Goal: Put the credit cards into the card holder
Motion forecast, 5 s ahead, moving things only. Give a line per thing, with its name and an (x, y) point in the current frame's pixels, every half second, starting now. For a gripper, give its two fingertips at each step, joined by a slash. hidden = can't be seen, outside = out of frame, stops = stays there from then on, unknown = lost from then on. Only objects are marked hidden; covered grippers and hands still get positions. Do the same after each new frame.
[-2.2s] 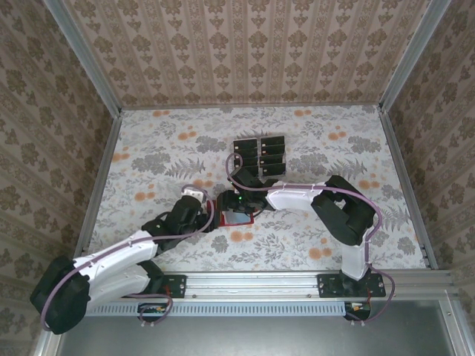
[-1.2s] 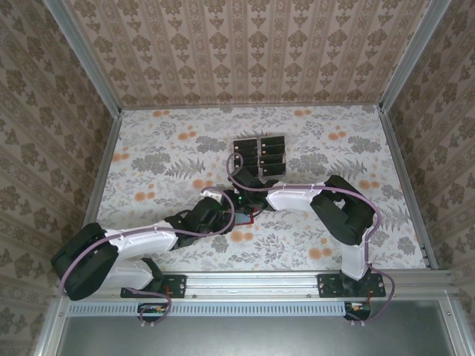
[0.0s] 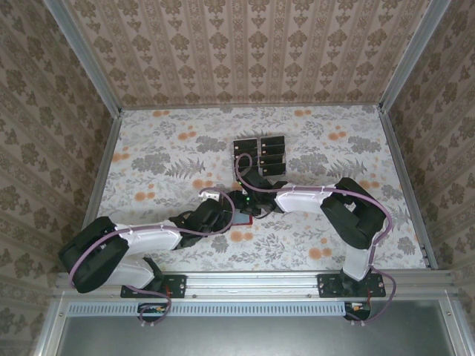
robot's left gripper: (212, 213)/(227, 215) (210, 210)/(227, 212) (203, 211)/(221, 212) (206, 214)/(224, 216) (208, 212)/(225, 213) (209, 211)/(225, 212) (209, 211)/(225, 212) (206, 211)/(224, 213) (190, 214)/(210, 213) (181, 217)/(205, 213) (181, 197)/(206, 192)
robot's right gripper: (226, 205)/(240, 208) (221, 204)/(234, 207) (218, 206)/(231, 209) (215, 206)/(229, 209) (218, 202)/(231, 206) (229, 198)/(243, 201) (228, 202)/(243, 204) (219, 203)/(233, 206) (206, 208)/(221, 209) (207, 202)/(223, 204) (250, 154)/(268, 152)

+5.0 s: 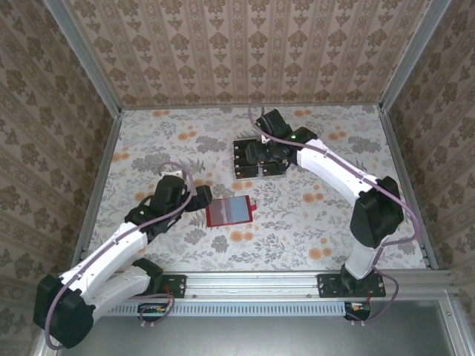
black credit card: (246, 172) (246, 172) (246, 172) (245, 172) (245, 172) (244, 171) (244, 170) (244, 170) (247, 169) (254, 165) (255, 164)
clear tiered rack of black cards: (260, 157) (260, 157) (260, 157) (259, 157) (258, 156) (258, 156) (258, 156) (258, 156) (262, 155) (273, 154) (276, 154)
robot's left gripper: (181, 196)/(206, 191) (180, 194)/(205, 189) (179, 192)/(204, 187) (176, 192)/(200, 185) stops
robot's right gripper: (252, 155)/(269, 152) (259, 165)/(269, 155) (250, 174)/(256, 165) (243, 173)/(250, 164) (236, 166)/(243, 155) (239, 170)/(245, 159) (240, 170)/(246, 160) (243, 168)/(245, 164) (246, 166)/(248, 163) (258, 162)/(259, 160) (258, 162)/(259, 162)

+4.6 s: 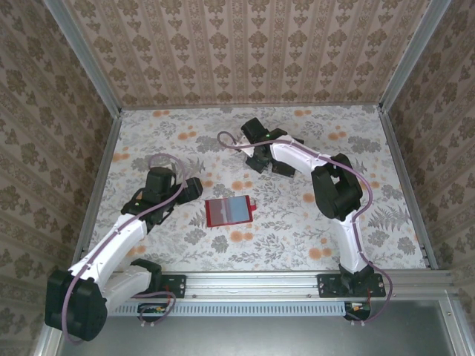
black credit card: (255, 164) (254, 163) (251, 162) (243, 172) (237, 193) (232, 200) (234, 203) (235, 206) (235, 206) (232, 202) (232, 203)
robot's left gripper: (173, 192)/(196, 184) (174, 191)/(197, 184) (174, 191)/(198, 184) (175, 194)/(199, 188) (180, 204)/(204, 200) (181, 203)/(206, 201) (185, 205)/(209, 204) (190, 209)/(215, 210) (186, 209)/(211, 211) stops
robot's right gripper: (258, 162)/(259, 161) (258, 162)/(259, 162) (254, 156)/(254, 155) (240, 162)/(240, 161) (242, 198)/(242, 198) (235, 197)/(236, 197) (241, 205)/(241, 205) (240, 204)/(240, 204) stops

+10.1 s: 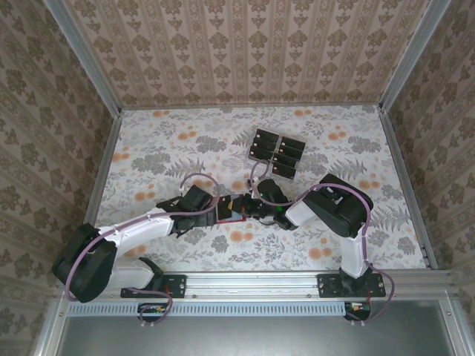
robot's left gripper: (183, 215)/(208, 214) (178, 218)/(203, 215) (179, 218)/(204, 214) (179, 218)/(204, 214) (179, 218)/(204, 214) (179, 218)/(204, 214) (179, 218)/(204, 214) (178, 218)/(204, 214) (179, 218)/(204, 214) (176, 215)/(201, 210) (171, 208)/(196, 201)
robot's right gripper: (230, 206)/(230, 206) (230, 206)/(230, 206) (231, 198)/(231, 198) (233, 198)/(233, 198) (231, 201)/(231, 202) (229, 203)/(230, 203) (229, 206)/(229, 206) (229, 208)/(229, 208) (223, 208)/(223, 208) (216, 205)/(225, 208) (223, 200)/(225, 200)

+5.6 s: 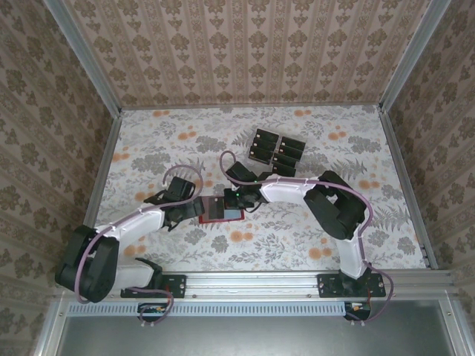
robot's right gripper: (227, 205)/(228, 205) (220, 205)/(221, 205) (216, 206)/(216, 206) (220, 207)/(221, 207) (219, 208)/(219, 208) (213, 208)/(213, 208) (216, 203)/(217, 203) (222, 206)/(222, 206) (219, 207)/(219, 207) (217, 207)/(219, 207) (220, 200)/(228, 199)

